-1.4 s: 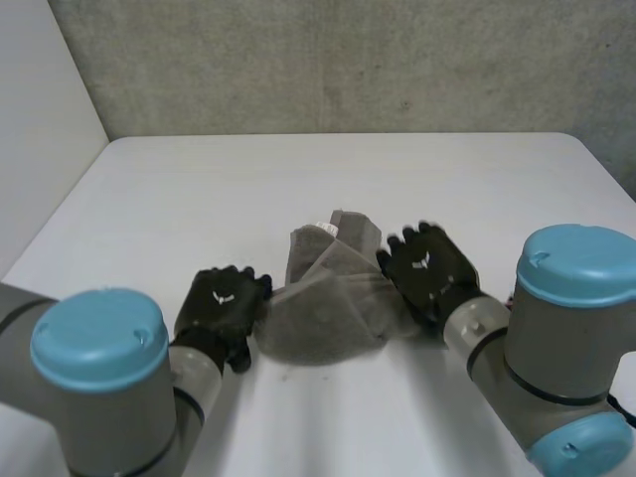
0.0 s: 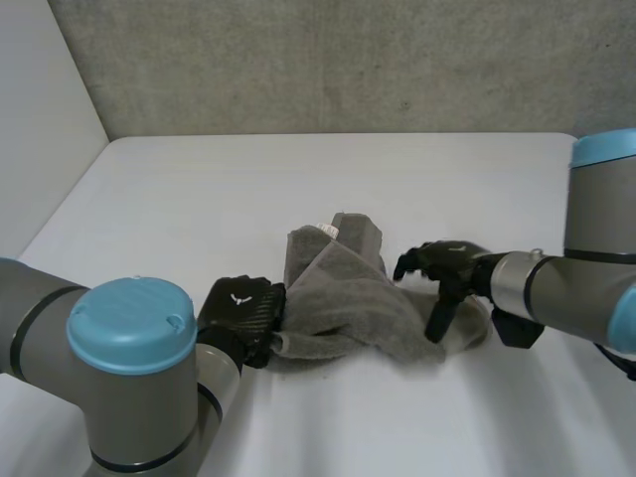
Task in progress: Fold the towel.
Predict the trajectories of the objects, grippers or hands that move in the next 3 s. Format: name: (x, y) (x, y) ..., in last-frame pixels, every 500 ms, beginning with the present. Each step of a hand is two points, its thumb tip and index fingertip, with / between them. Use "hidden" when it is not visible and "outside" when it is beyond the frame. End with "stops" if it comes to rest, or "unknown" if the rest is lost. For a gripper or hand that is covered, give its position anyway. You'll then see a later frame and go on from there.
gray towel: (360, 297) (321, 174) (327, 206) (353, 287) (360, 288) (367, 289) (372, 289)
left robot hand: (270, 348)/(280, 305) (212, 165)/(223, 117) (208, 213)/(231, 145) (230, 335)/(259, 252) (235, 334)/(254, 260) (240, 334)/(249, 269) (243, 334)/(246, 274)
right robot hand: (432, 337)/(396, 278) (459, 171)/(437, 112) (468, 221)/(444, 165) (470, 325)/(441, 278) (479, 299)/(457, 262) (488, 272)/(472, 246) (494, 256)/(481, 236)

